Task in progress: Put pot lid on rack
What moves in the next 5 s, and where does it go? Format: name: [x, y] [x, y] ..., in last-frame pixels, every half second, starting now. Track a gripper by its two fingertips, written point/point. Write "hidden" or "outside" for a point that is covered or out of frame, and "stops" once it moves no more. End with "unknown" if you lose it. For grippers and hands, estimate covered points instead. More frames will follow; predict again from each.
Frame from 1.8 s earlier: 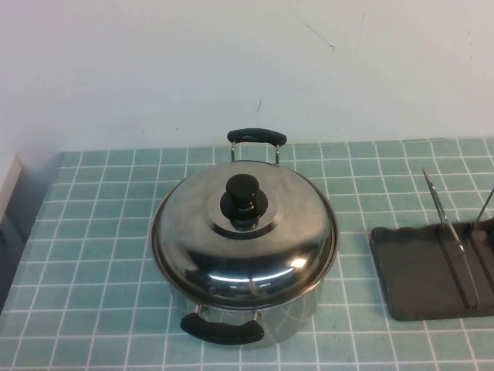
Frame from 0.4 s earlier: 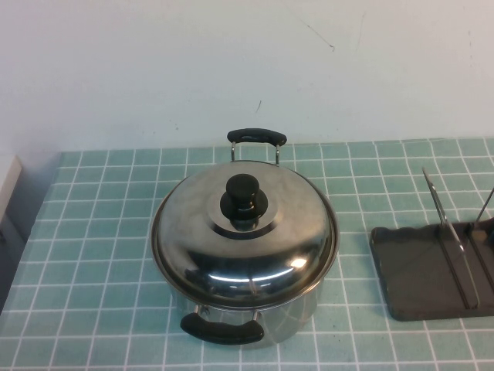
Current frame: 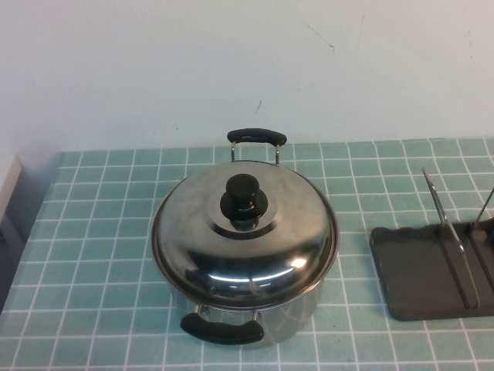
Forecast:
steel pot lid with black knob: [245, 233] [245, 233] [245, 233] [245, 233] [245, 233] [245, 233] [245, 233] [245, 233] [245, 233] [247, 228] [259, 215]
robot's left gripper: outside outside outside outside outside outside [80, 202]/[80, 202] [172, 168]/[172, 168] [215, 157]/[250, 189] [241, 191]/[263, 211] [261, 163]/[278, 179]

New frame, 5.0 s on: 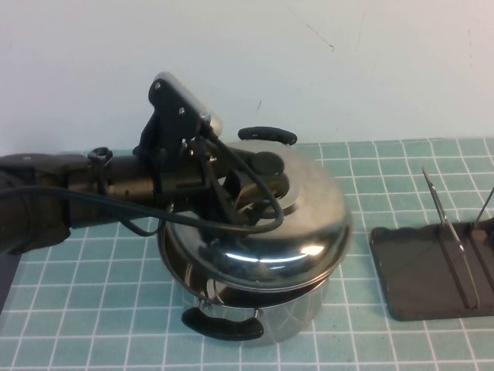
steel pot lid with black knob: [259, 215] [332, 170] [348, 186] [364, 194] [380, 171] [406, 139] [454, 123] [469, 112] [474, 158] [475, 190] [479, 204]
black rack with wire dividers: [440, 267] [440, 267] [440, 267] [440, 267] [440, 267] [443, 268] [455, 273] stops
robot's left gripper: [261, 163]/[278, 179] [298, 108]/[315, 123] [317, 121]/[331, 138] [322, 127]/[335, 145] [329, 135]/[342, 156] [329, 129]/[351, 157] [339, 130]/[353, 147] [290, 179]/[290, 179] [285, 184]/[285, 184] [285, 185]/[286, 185] [277, 192]/[277, 192]
robot's right gripper: outside outside outside [476, 184]/[479, 205] [478, 147]/[478, 156] [471, 156]/[473, 158] outside outside [491, 149]/[492, 149] outside outside

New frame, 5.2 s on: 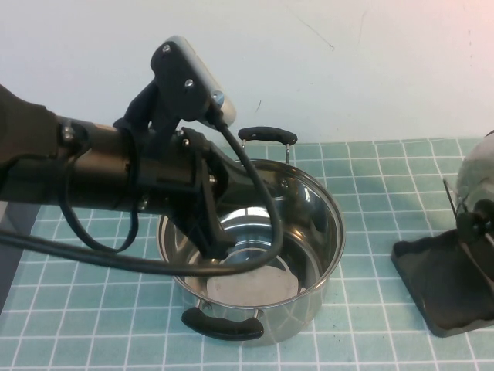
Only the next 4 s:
robot's left gripper: [264, 188]/[264, 188] [152, 194]/[152, 194] [60, 270]/[61, 271] [74, 341]/[74, 341] outside outside outside outside outside

